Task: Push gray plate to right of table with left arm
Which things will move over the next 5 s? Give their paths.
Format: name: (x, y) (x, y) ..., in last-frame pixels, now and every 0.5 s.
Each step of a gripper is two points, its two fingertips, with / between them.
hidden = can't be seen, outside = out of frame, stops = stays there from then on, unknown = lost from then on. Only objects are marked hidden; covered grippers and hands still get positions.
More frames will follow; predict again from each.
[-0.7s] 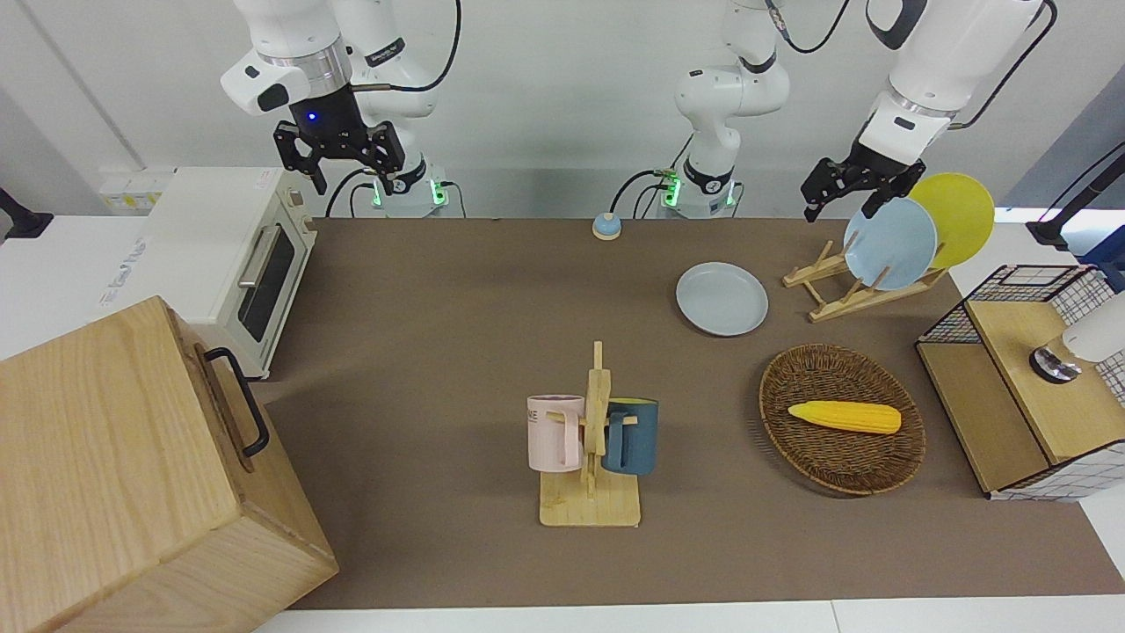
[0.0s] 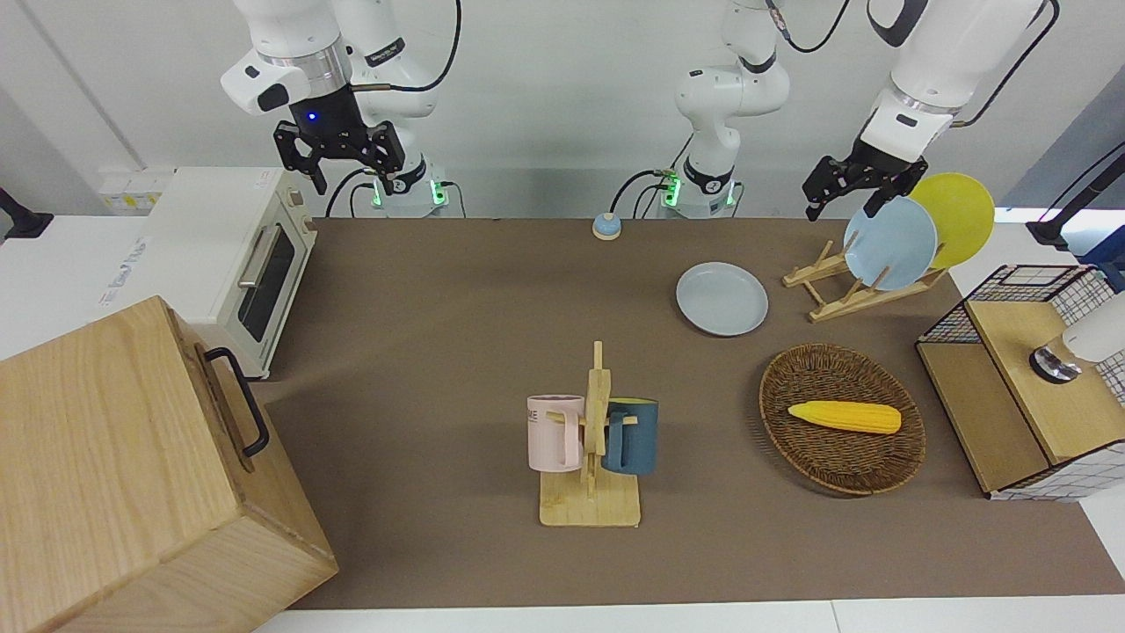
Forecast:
gray plate: (721, 299) (721, 299) (721, 299) (721, 299) (721, 299) (721, 299) (721, 299) (721, 299) (721, 299) (708, 299) (694, 299)
robot's left gripper: (807, 216)/(861, 213) (808, 220)/(861, 215) (806, 245)/(856, 241) (789, 257)/(834, 253) (773, 263)/(814, 259) (751, 273)/(787, 268) (744, 278)/(775, 274) (746, 283)/(768, 280) (754, 285)/(758, 284) (753, 285)/(754, 285) (727, 287)/(728, 287)

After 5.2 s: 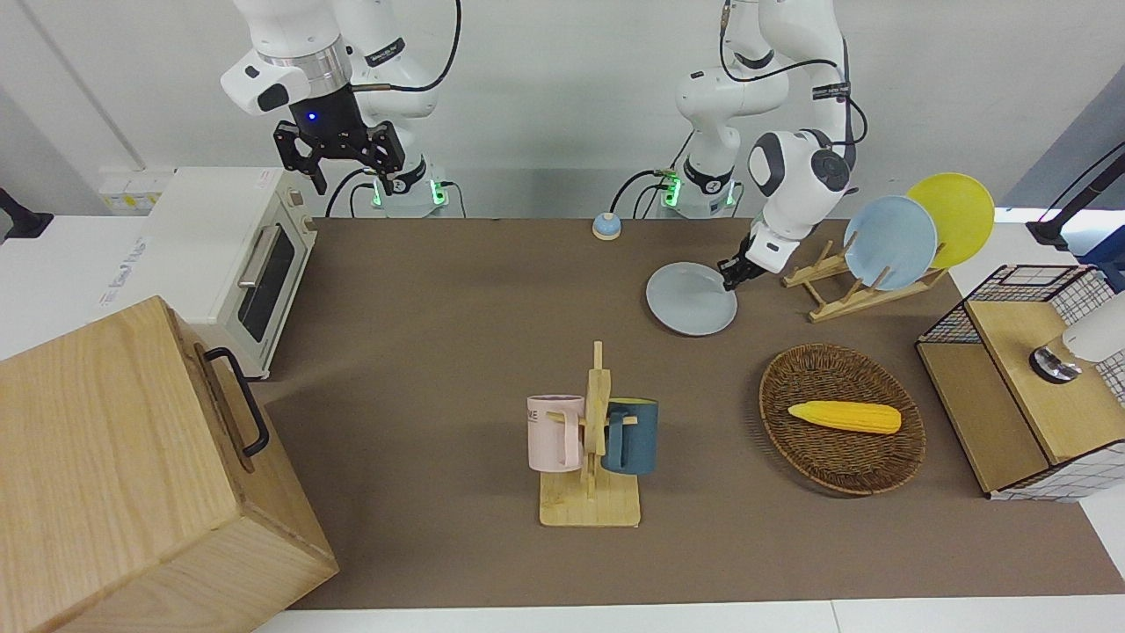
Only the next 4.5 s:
gray plate: (691, 299) (656, 299) (614, 300) (545, 299) (517, 302) (511, 302) stops
robot's left gripper: (709, 288)/(710, 287) (662, 285)/(663, 285) (610, 285)/(611, 284) (572, 284)/(572, 284) (551, 288)/(552, 288) (543, 287)/(545, 287) (530, 288)/(556, 282) (555, 283)/(591, 274) (654, 267)/(697, 260) (743, 242)/(791, 236)

